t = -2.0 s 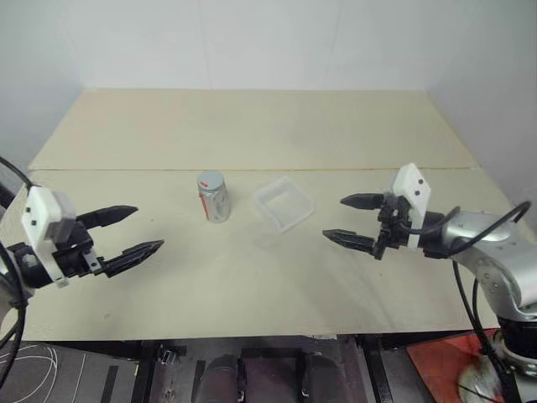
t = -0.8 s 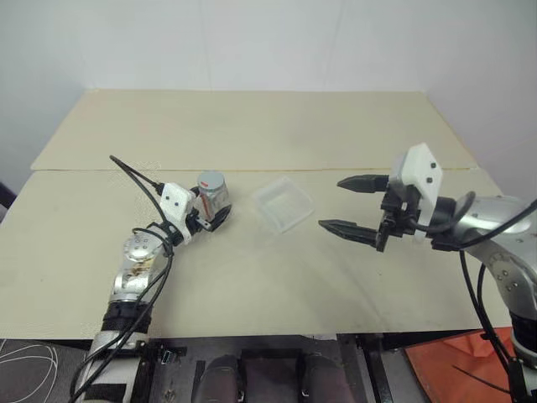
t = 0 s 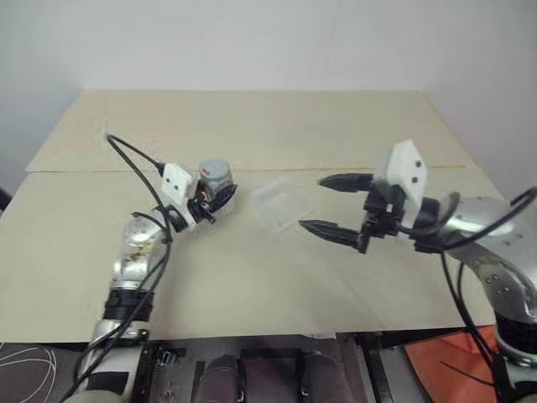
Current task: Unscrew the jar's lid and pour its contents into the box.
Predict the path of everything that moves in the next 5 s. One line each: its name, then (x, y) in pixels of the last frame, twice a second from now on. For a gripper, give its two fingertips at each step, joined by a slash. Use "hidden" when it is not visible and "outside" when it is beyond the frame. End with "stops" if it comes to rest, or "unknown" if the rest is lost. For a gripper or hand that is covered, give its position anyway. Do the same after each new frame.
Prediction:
silver jar with red label: (218, 188) (248, 195) (248, 195) (244, 213) (239, 209) (237, 201) (237, 203) (222, 207) (228, 198) (236, 196) (235, 195)
grey lid with red arrow: (214, 170) (244, 169) (245, 168) (243, 189) (236, 186) (233, 177) (233, 178) (218, 182) (224, 174) (233, 171) (231, 170)
left gripper: (218, 173)/(237, 185) (258, 181)/(269, 202) (258, 181)/(270, 202) (259, 199)/(265, 229) (252, 197)/(258, 225) (247, 189)/(254, 215) (248, 190)/(258, 214) (243, 194)/(244, 218) (248, 186)/(251, 208) (255, 184)/(259, 206) (252, 182)/(258, 205)
right gripper: (319, 182)/(298, 222) (258, 144)/(238, 182) (244, 152)/(229, 181) (228, 172)/(237, 210) (226, 168)/(229, 208) (238, 156)/(218, 200) (227, 155)/(206, 192) (284, 133)/(262, 162) (268, 134)/(248, 175) (229, 143)/(209, 184) (236, 142)/(215, 182)

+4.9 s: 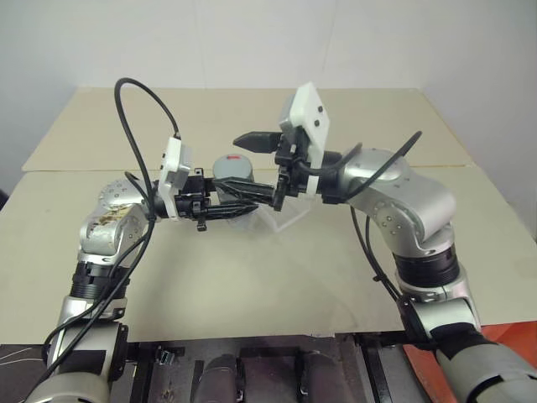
silver jar with red label: (236, 196) (230, 194) (230, 196) (233, 197) (234, 198) (232, 206) (231, 199) (233, 167) (234, 135) (277, 144) (275, 148)
grey lid with red arrow: (232, 170) (227, 168) (226, 170) (229, 173) (230, 174) (230, 164) (252, 154) (297, 195) (341, 236) stops
left gripper: (253, 183)/(258, 206) (248, 180)/(254, 203) (248, 183)/(253, 206) (251, 185)/(256, 208) (251, 187)/(256, 210) (252, 196)/(253, 220) (249, 192)/(249, 209) (243, 162)/(246, 162) (237, 132)/(242, 114) (288, 146)/(296, 139) (284, 147)/(293, 139)
right gripper: (232, 142)/(211, 181) (251, 143)/(230, 183) (274, 142)/(254, 180) (246, 147)/(226, 188) (230, 154)/(213, 188) (222, 146)/(213, 178) (244, 134)/(235, 165) (291, 170)/(276, 197) (337, 205)/(317, 229) (327, 190)/(308, 219) (326, 196)/(307, 225)

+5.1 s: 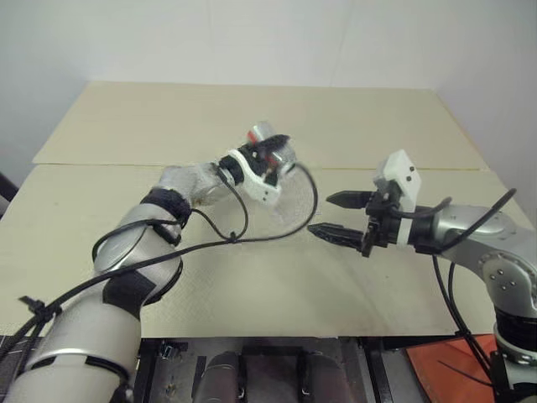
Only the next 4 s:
silver jar with red label: (273, 148) (199, 145) (223, 147) (258, 140) (285, 161) (252, 143) (212, 170) (210, 190) (211, 194)
left gripper: (282, 146)/(290, 137) (192, 140)/(212, 146) (219, 141)/(239, 144) (263, 140)/(272, 129) (293, 163)/(302, 157) (255, 140)/(263, 128) (208, 161)/(227, 163) (204, 181)/(227, 193) (204, 193)/(229, 210)
right gripper: (326, 198)/(307, 228) (328, 197)/(310, 227) (328, 194)/(310, 223) (329, 194)/(311, 224) (329, 187)/(308, 217) stops

